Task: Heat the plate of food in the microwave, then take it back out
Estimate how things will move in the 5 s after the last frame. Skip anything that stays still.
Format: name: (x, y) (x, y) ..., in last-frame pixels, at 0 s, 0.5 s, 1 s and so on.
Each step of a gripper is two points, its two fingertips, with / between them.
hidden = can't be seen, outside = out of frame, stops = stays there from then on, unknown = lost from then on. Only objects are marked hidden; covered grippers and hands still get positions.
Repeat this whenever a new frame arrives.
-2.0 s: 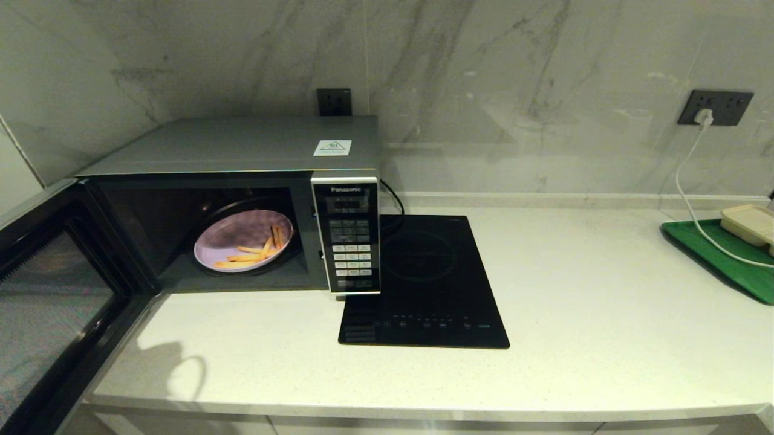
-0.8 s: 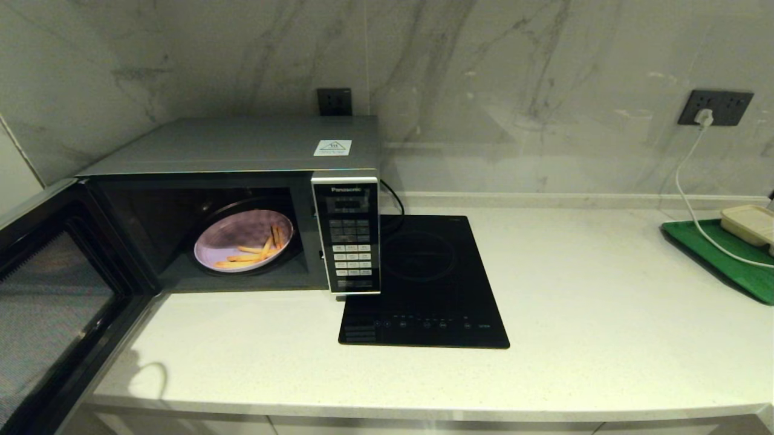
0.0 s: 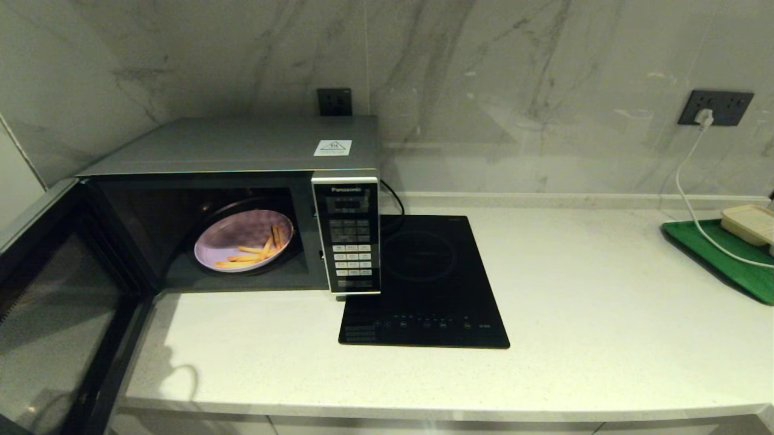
microwave door: (63, 317) (111, 315) (166, 295) (175, 286) (186, 274) (195, 262) (201, 251) (201, 246) stops
robot's left gripper: outside (17, 270)/(20, 269) (108, 293)/(110, 292) (181, 310)/(183, 308) (215, 285)/(217, 283) (257, 252)/(259, 251) (276, 237)/(278, 237) (296, 211)/(298, 211) (304, 207)/(305, 207) (303, 201)/(305, 201) (302, 198)/(304, 197)

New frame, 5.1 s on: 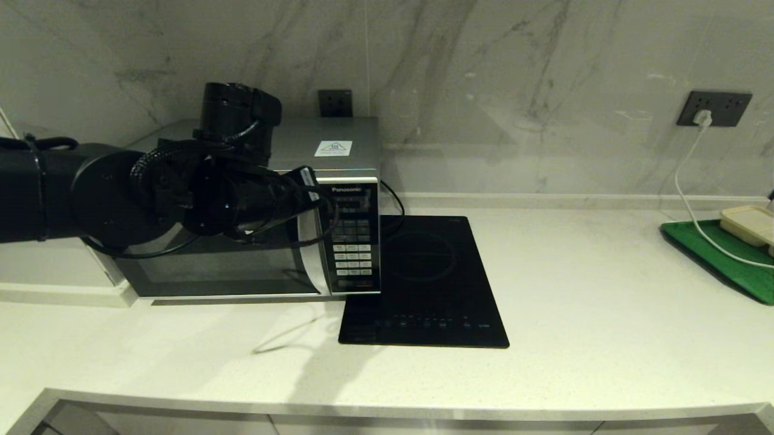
robot's left gripper: (303, 199)/(305, 198) (318, 270)/(320, 270) (310, 307)/(312, 307) (346, 310)/(348, 311) (368, 320)/(369, 321) (361, 310)/(362, 311) (357, 305)/(358, 306) (365, 293)/(365, 294) (363, 294)/(364, 295) (364, 287)/(365, 288) (367, 284)/(368, 285)

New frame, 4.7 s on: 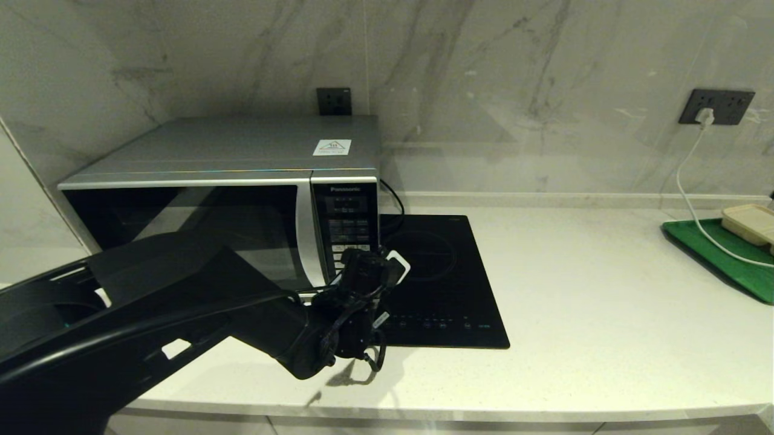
robot's left gripper: (365, 284)/(366, 285) (367, 284)/(368, 284) (360, 288)/(361, 289) (353, 314)/(354, 316) (306, 327)/(308, 328) (135, 311)/(137, 312) outside outside outside outside outside

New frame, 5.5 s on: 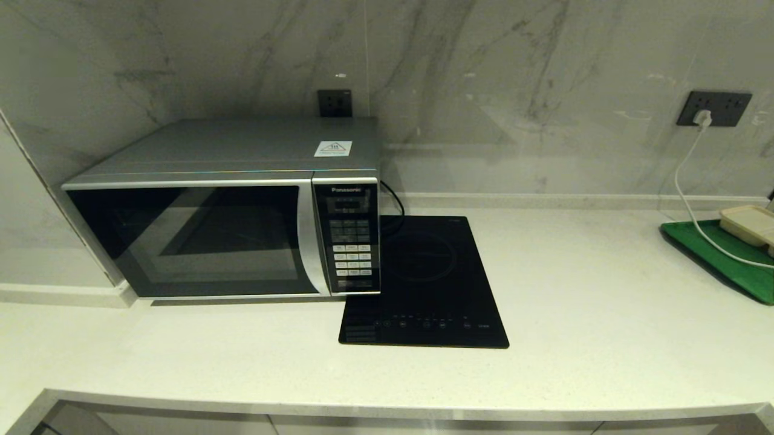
robot's left gripper: outside outside outside outside (116, 310)/(116, 310) (128, 107)/(127, 105) (208, 247)/(205, 242) (257, 289)/(257, 287) (268, 284)/(276, 295) (297, 266)/(305, 280) (308, 265)/(317, 280)

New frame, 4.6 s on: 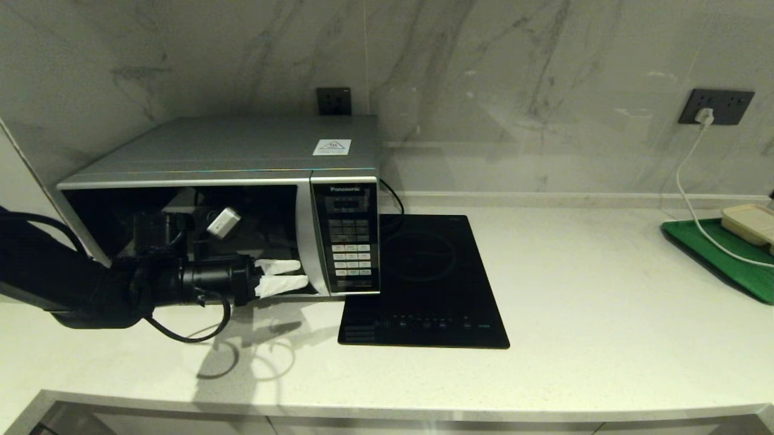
microwave door: (201, 239) (201, 239) (201, 240) (201, 242) (202, 243) (201, 246) (200, 250) (198, 257) (192, 267) (165, 286) (137, 304)
robot's left gripper: (301, 266)/(309, 280) (307, 263)/(317, 278) (315, 257)/(325, 275) (323, 260)/(331, 279) (321, 269)/(329, 283) (310, 283)/(317, 288) (277, 287)/(291, 292) (225, 273)/(226, 273) (189, 189)/(191, 190) (200, 126)/(202, 127) (171, 146)/(173, 147)

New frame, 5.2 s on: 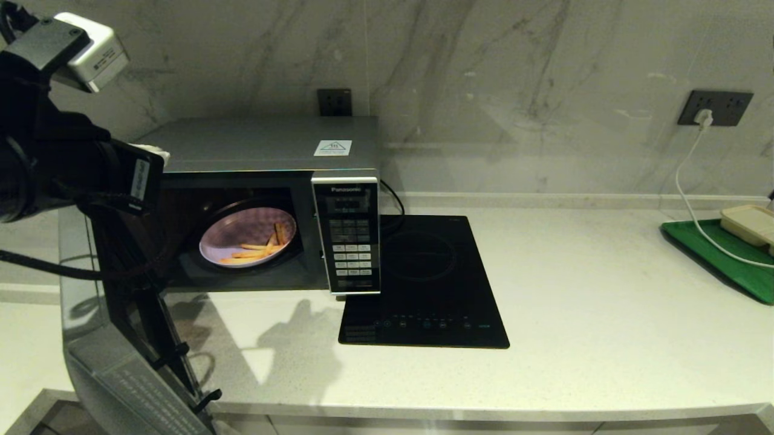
microwave door: (126, 312) (78, 318) (58, 311) (56, 309) stops
robot's left gripper: (166, 154)/(168, 155) (175, 240)/(177, 240) (189, 326)/(191, 327) (180, 297)/(182, 298) (190, 293)/(225, 318) (199, 285)/(239, 326) (248, 280)/(302, 277) (245, 251)/(267, 190) (218, 282)/(233, 217) (180, 295)/(195, 232) (137, 300)/(151, 232)

